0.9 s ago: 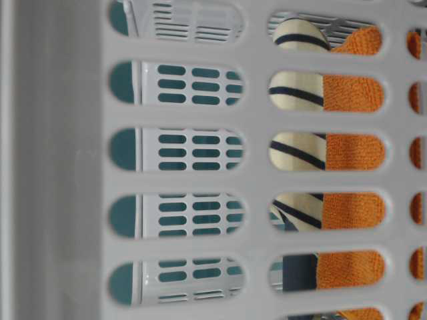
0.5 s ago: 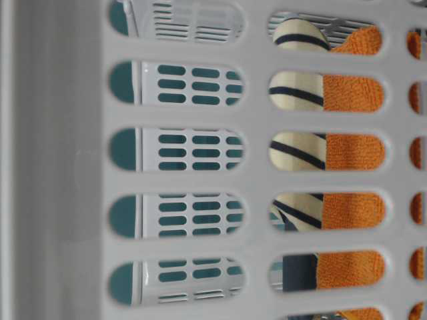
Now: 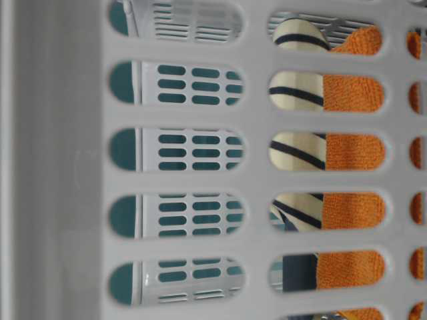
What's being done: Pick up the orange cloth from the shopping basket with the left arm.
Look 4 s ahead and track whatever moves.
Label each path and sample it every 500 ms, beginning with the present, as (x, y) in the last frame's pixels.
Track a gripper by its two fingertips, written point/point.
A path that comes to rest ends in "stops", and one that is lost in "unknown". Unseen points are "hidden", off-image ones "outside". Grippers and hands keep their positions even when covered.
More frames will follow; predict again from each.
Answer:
orange cloth: (371, 179) (371, 179) (371, 179) (369, 180) (363, 183) (358, 185) hidden hidden hidden
robot gripper: outside (175, 214)/(176, 224) (279, 181)/(273, 198) (343, 165)/(335, 184) (350, 171)/(347, 187) (358, 177)/(360, 191) outside outside outside

